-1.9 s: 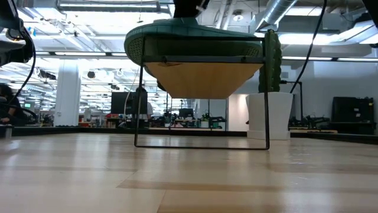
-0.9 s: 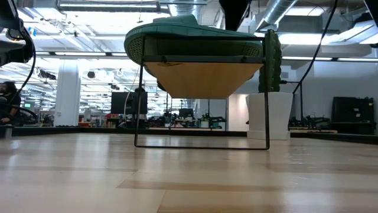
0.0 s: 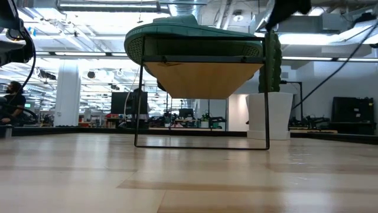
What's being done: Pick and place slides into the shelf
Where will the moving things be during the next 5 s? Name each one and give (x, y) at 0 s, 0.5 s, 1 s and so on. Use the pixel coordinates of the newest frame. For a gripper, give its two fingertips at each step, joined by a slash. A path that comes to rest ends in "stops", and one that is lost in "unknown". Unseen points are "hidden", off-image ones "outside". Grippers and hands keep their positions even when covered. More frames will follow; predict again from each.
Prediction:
robot's right gripper: (264, 27)/(264, 27) (264, 68)/(264, 68) (252, 80)/(252, 80) (246, 76)/(246, 76) (255, 80)/(255, 80) (239, 22)/(239, 22) (203, 3)/(203, 3) outside (211, 31)/(211, 31) (216, 41)/(216, 41) (216, 36)/(216, 36)

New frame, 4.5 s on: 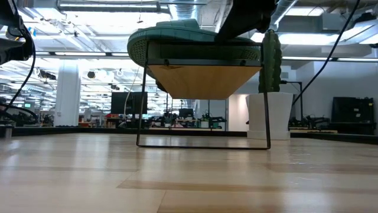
robot's right gripper: (216, 41)/(216, 41) (216, 36)/(216, 36) (219, 38)/(219, 38) (216, 29)/(216, 29) outside outside (141, 16)/(141, 16) (148, 30)/(148, 30) (149, 35)/(149, 35) stops

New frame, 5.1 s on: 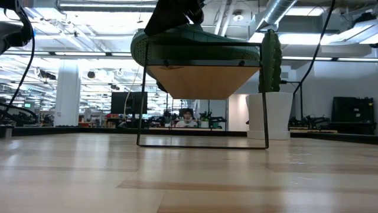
robot's left gripper: outside outside outside (107, 26)/(107, 26) (124, 60)/(124, 60) (137, 76)/(137, 76) (147, 70)/(147, 70) (150, 72)/(150, 72) (145, 69)/(145, 69) (117, 12)/(117, 12) (141, 42)/(141, 42)
robot's right gripper: (147, 34)/(147, 34) (138, 16)/(138, 16) (184, 10)/(184, 10) outside outside stops

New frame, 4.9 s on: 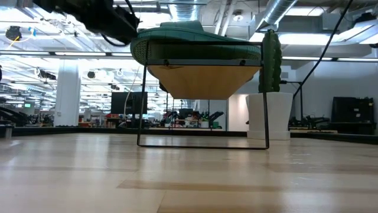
robot's left gripper: (136, 32)/(136, 32) (146, 43)/(146, 43) (149, 47)/(149, 47) (145, 36)/(145, 36) outside outside outside stops
robot's right gripper: outside outside outside outside outside (182, 31)/(182, 31) (184, 37)/(184, 37) (184, 37)/(184, 37) (183, 41)/(183, 41) (179, 17)/(179, 17) (179, 14)/(179, 14)

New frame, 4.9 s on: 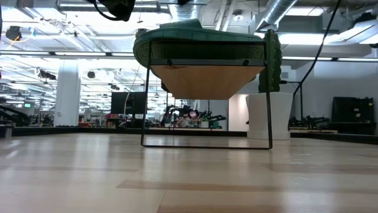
robot's left gripper: outside outside outside outside outside outside outside outside outside (122, 2)/(122, 2) (146, 27)/(146, 27)
robot's right gripper: (179, 2)/(179, 2) (179, 34)/(179, 34) (187, 17)/(187, 17) outside outside (222, 9)/(222, 9) (215, 28)/(215, 28) (212, 37)/(212, 37) (211, 30)/(211, 30) outside outside

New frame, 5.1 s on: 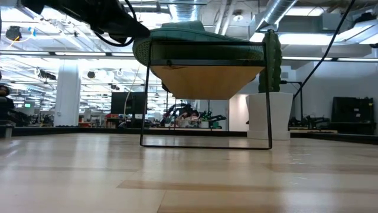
teal slide sandal: (200, 48) (205, 49) (211, 50) (212, 49) (213, 48) (213, 47) (214, 47) (214, 47) (214, 47) (213, 48) (213, 50)
teal slide sandal: (204, 66) (209, 67) (214, 68) stops
wooden shelf with black metal frame: (204, 92) (209, 93) (215, 93) stops
robot's left gripper: (149, 32)/(149, 32) (155, 39)/(155, 39) (158, 49)/(158, 49) (159, 26)/(159, 26) (155, 21)/(155, 21) (153, 37)/(153, 37) (155, 34)/(155, 34) outside (152, 5)/(152, 5) (165, 21)/(165, 21) (166, 23)/(166, 23)
robot's right gripper: outside outside outside outside (224, 17)/(224, 17) (224, 36)/(224, 36) (225, 34)/(225, 34) (227, 0)/(227, 0) (221, 12)/(221, 12) (219, 38)/(219, 38) (217, 46)/(217, 46)

